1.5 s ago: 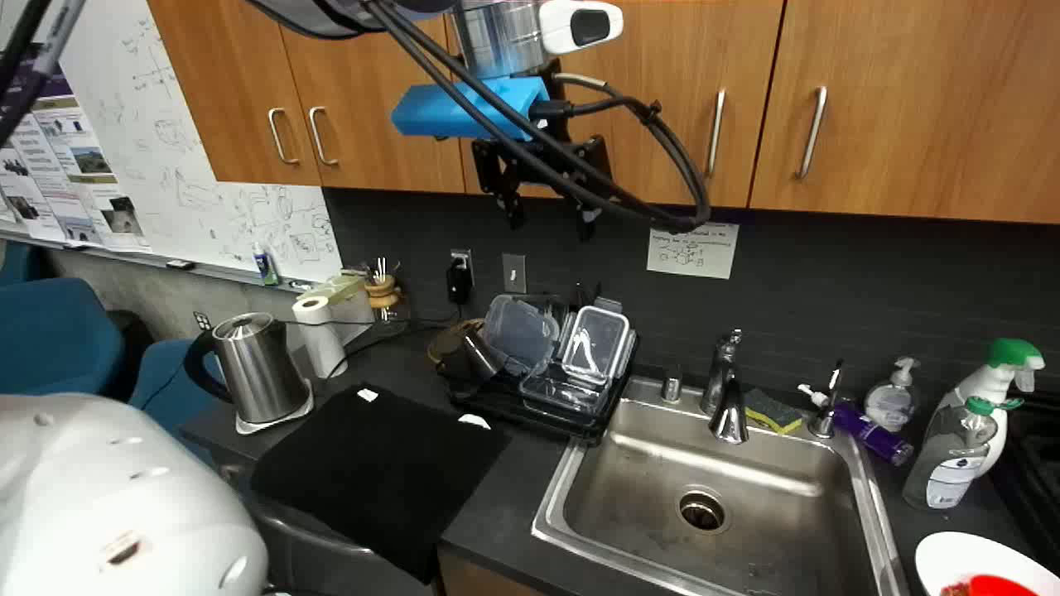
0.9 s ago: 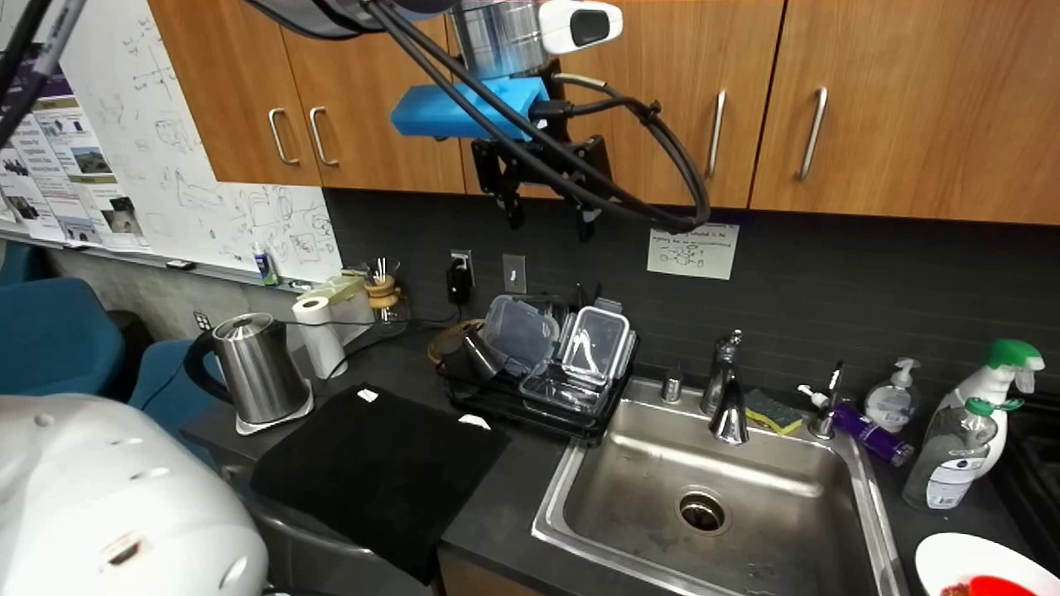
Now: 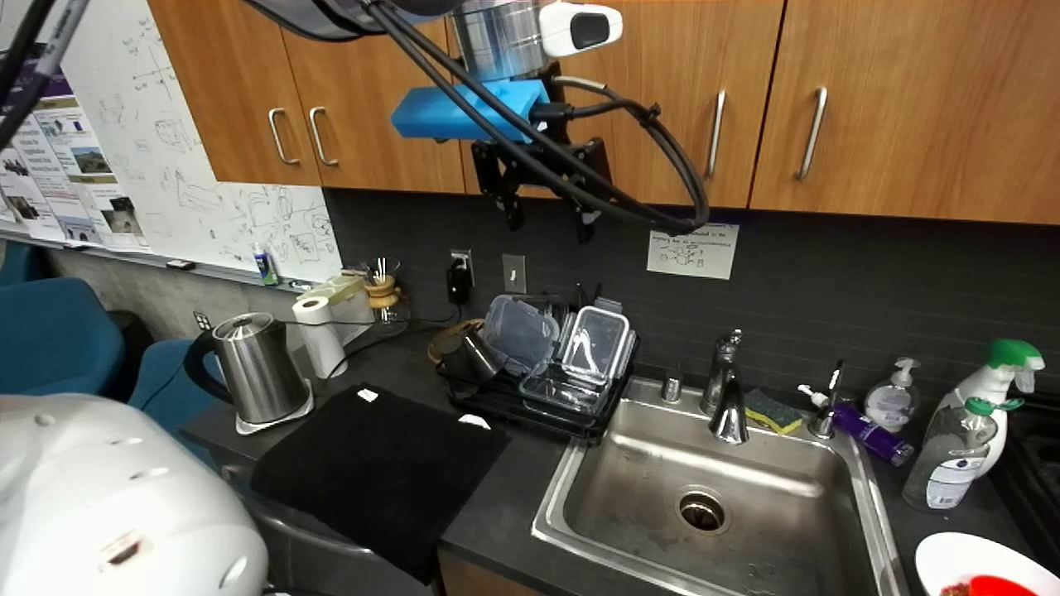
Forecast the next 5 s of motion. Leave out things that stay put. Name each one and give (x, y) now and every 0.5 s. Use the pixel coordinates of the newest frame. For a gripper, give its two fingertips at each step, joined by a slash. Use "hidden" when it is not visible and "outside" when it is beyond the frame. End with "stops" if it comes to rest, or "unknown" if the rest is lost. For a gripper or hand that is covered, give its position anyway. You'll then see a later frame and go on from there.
gripper: (586, 241)/(522, 230) (569, 252)/(506, 245) (550, 268)/(488, 263) (539, 282)/(478, 278) (538, 305)/(480, 300) (535, 337)/(477, 330) (534, 367)/(475, 359) (538, 377)/(478, 371) (557, 387)/(497, 383) (574, 389)/(515, 392) (574, 368)/(517, 380)

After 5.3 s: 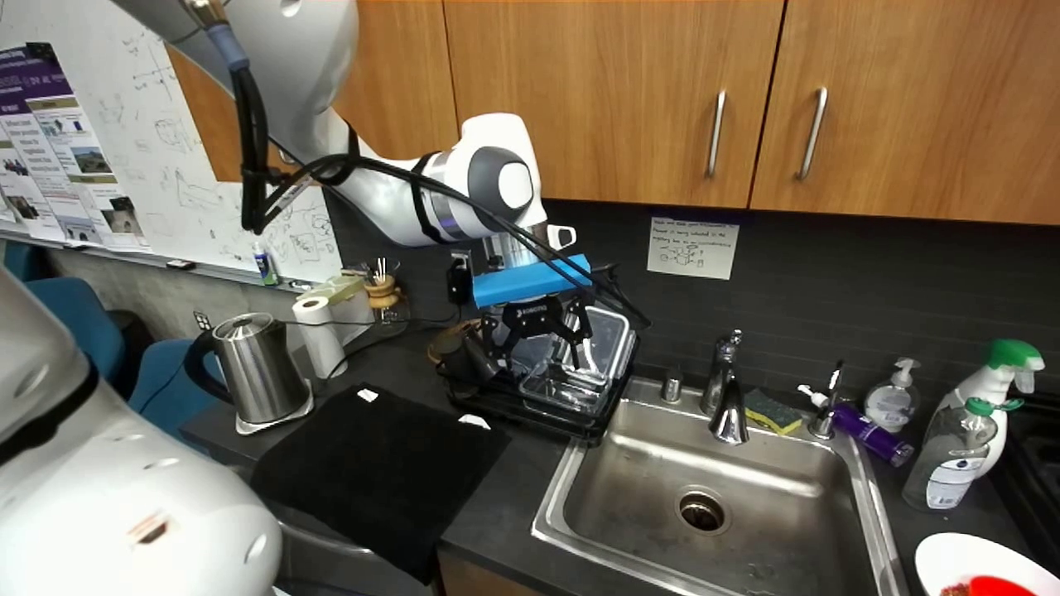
gripper: (575, 368)/(517, 380) (573, 368)/(515, 380) (546, 375)/(495, 386) (545, 379)/(494, 390) (534, 392)/(484, 403) (513, 405)/(462, 417) (510, 413)/(462, 426) (504, 418)/(458, 429) (479, 399)/(435, 406) (469, 399)/(425, 403) (469, 403)/(424, 408)

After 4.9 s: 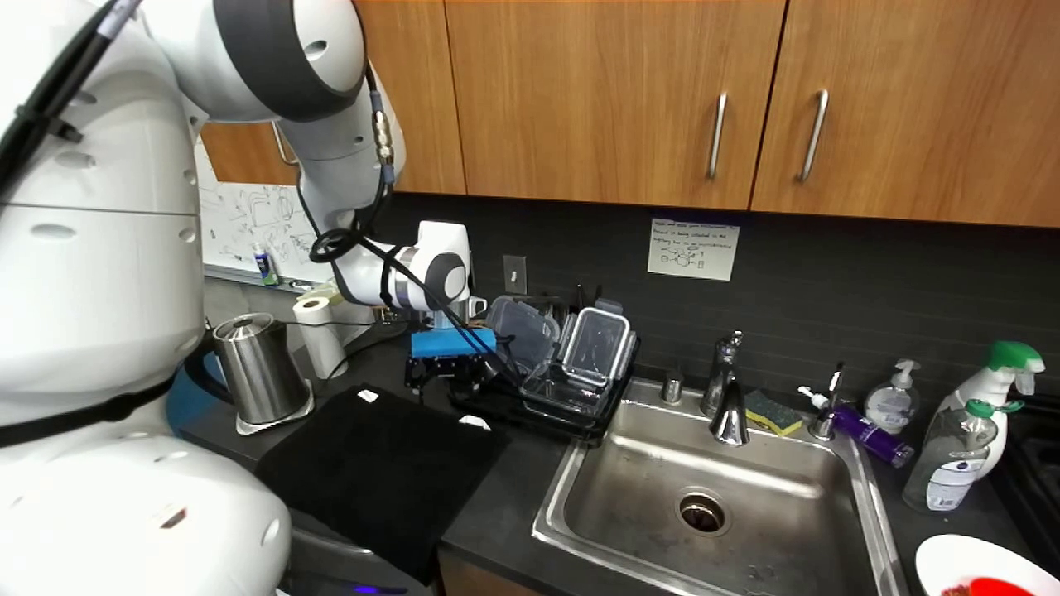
gripper: (469, 400)/(425, 404) (464, 424)/(418, 427) (466, 454)/(419, 454) (475, 468)/(428, 465) (475, 468)/(427, 465) (478, 464)/(432, 461) (485, 470)/(440, 465) (481, 481)/(437, 474) (480, 487)/(435, 480) (484, 487)/(440, 480) (480, 488)/(451, 483)

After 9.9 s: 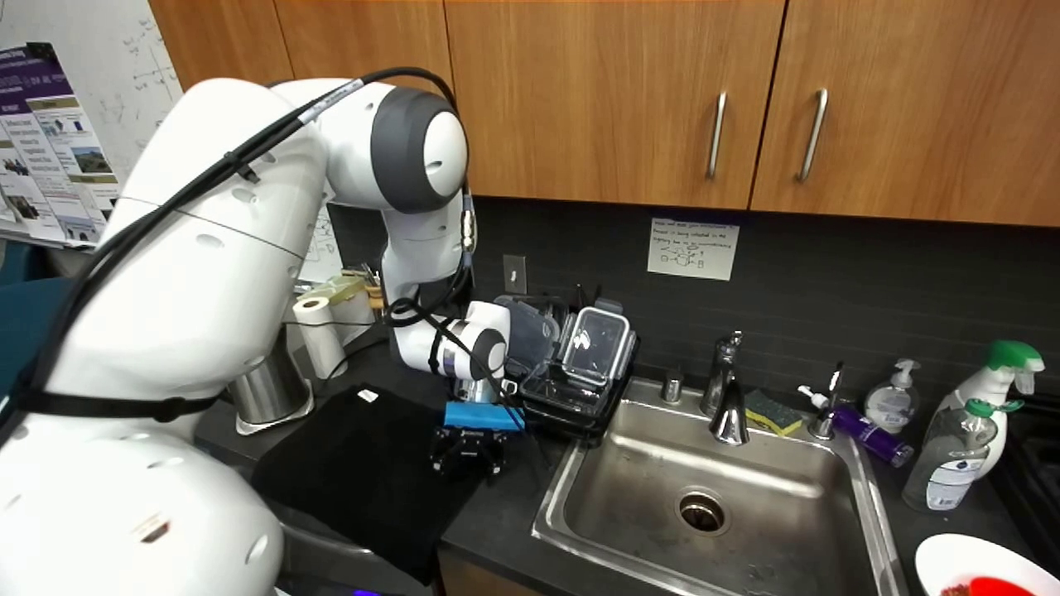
gripper: (487, 484)/(443, 482) (487, 484)/(443, 482) (487, 484)/(450, 482) (485, 484)/(458, 483) (475, 486)/(473, 486) (475, 487)/(473, 487) (474, 486)/(472, 486) (473, 480)/(471, 480) (485, 478)/(459, 479) (493, 479)/(448, 480) (497, 486)/(453, 486)

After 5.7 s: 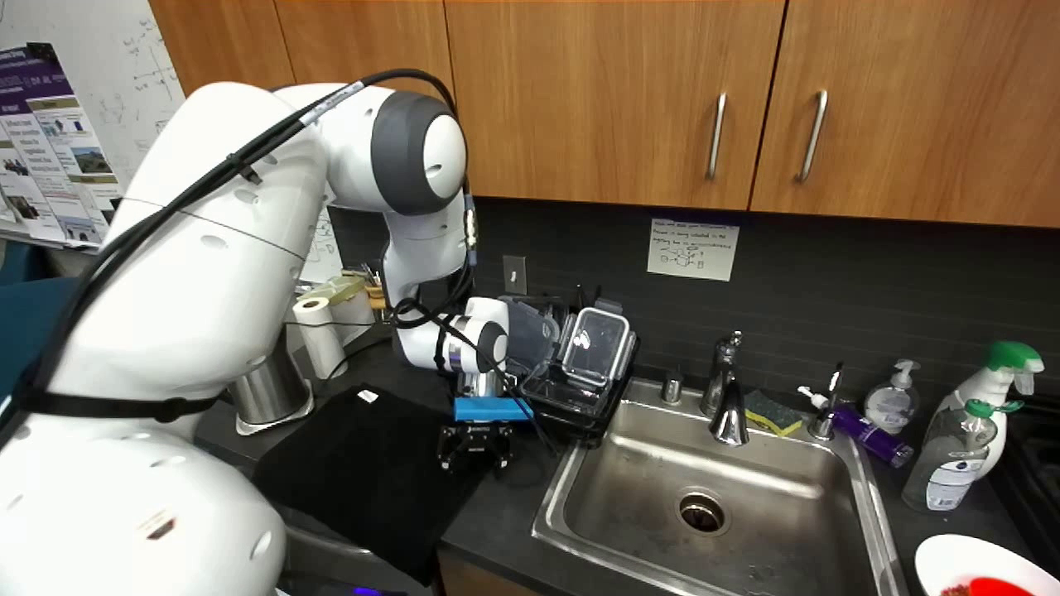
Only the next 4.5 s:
gripper: (496, 478)/(452, 480) (496, 469)/(453, 475) (500, 472)/(458, 479) (503, 471)/(468, 480) (503, 470)/(462, 482) (498, 468)/(456, 481) (493, 468)/(459, 478) (487, 470)/(477, 474) stops

